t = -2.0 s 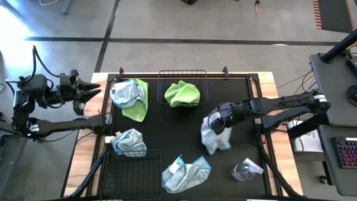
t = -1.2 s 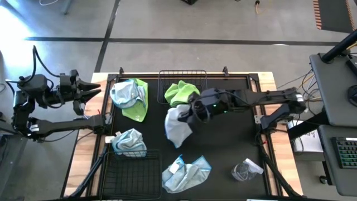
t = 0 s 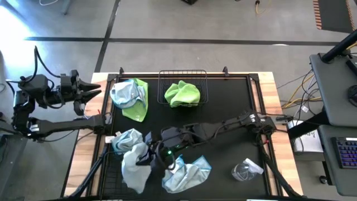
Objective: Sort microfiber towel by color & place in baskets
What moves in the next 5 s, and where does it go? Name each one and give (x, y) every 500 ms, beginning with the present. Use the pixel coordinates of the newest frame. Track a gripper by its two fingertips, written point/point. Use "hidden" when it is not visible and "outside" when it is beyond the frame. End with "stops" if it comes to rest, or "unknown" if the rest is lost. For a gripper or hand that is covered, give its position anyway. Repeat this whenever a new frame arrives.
light blue microfiber towel: (137, 166) (136, 170) (141, 172) stops
left gripper: (102, 86)/(102, 91) (102, 89)/(103, 94) (102, 93)/(102, 98) (102, 94)/(102, 99) stops
right gripper: (136, 162)/(136, 165) (134, 166)/(134, 168) (141, 162)/(140, 172) (150, 162)/(152, 174) (166, 164)/(172, 175) (170, 167)/(180, 176) (172, 169)/(182, 177) (173, 170)/(183, 178) (173, 171)/(184, 178) (176, 173)/(182, 177) (176, 174)/(179, 176)

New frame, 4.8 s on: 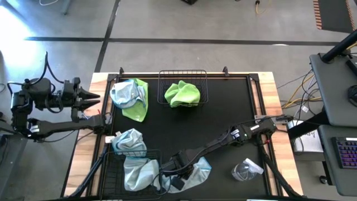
light blue microfiber towel: (186, 175) (187, 175) (169, 175) (149, 177) (135, 173) (132, 159) (131, 156) (136, 164) (137, 167) stops
right gripper: (177, 174)/(180, 176) (173, 174)/(176, 176) (157, 175)/(158, 177) (141, 174)/(141, 177) (130, 171)/(131, 173) (127, 163)/(128, 166) (129, 164)/(130, 166) (135, 165)/(136, 167) (137, 162)/(136, 168) (143, 160)/(142, 166) (153, 153)/(154, 160)

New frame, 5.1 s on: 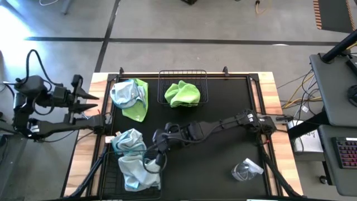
left gripper: (100, 99)/(98, 105) (115, 97)/(113, 103) (118, 94)/(114, 103) (120, 91)/(115, 103) (123, 89)/(117, 102) (127, 90)/(121, 101) (130, 91)/(122, 102) (129, 91)/(121, 102) (128, 92)/(120, 102) (129, 92)/(120, 102) (129, 93)/(123, 101)
right gripper: (156, 152)/(157, 159) (172, 119)/(174, 126) (182, 116)/(183, 123) (191, 114)/(193, 120) (199, 112)/(201, 117) (202, 111)/(205, 116) stops

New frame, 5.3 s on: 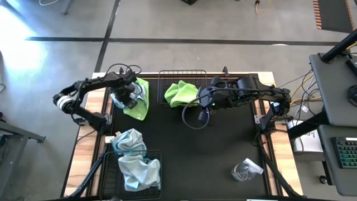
light blue microfiber towel: (128, 95) (128, 95) (128, 96) (129, 96) (130, 96) (135, 93) (134, 94) (127, 100) (113, 112) (102, 122) (98, 135)
left gripper: (129, 94)/(125, 99) (129, 95)/(126, 99) (130, 95)/(128, 98) (133, 91)/(131, 93) (136, 85)/(135, 88) (134, 74)/(132, 76) (126, 71)/(125, 73) (115, 78)/(114, 80) (98, 90)/(97, 93) (82, 102)/(82, 104) (73, 116)/(72, 118)

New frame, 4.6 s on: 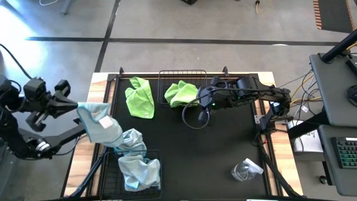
light blue microfiber towel: (101, 124) (98, 137) (96, 137) (109, 121) (118, 111) (122, 112) (126, 120) (124, 143) (127, 160) (136, 168) (143, 174)
left gripper: (79, 104)/(79, 106) (72, 119)/(71, 121) (76, 117)/(76, 119) (91, 99)/(91, 101) (100, 91)/(100, 94) (107, 92)/(106, 94) (106, 107)/(104, 109) (109, 130)/(107, 131) (117, 141)/(112, 143) (123, 146)/(114, 150) (127, 150)/(115, 155)

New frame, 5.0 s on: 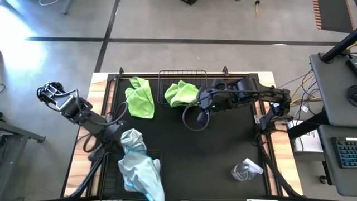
left gripper: (127, 150)/(115, 155) (124, 137)/(112, 142) (128, 124)/(117, 131) (133, 104)/(125, 113) (137, 98)/(128, 108) (140, 96)/(131, 106) (141, 94)/(132, 104) (143, 95)/(134, 105) (143, 98)/(137, 104) (141, 100)/(139, 102) (141, 100)/(139, 102)
right gripper: (202, 112)/(204, 117) (201, 114)/(203, 120) (203, 117)/(205, 122) (206, 117)/(208, 123) (208, 112)/(211, 118) (211, 106)/(213, 112) stops

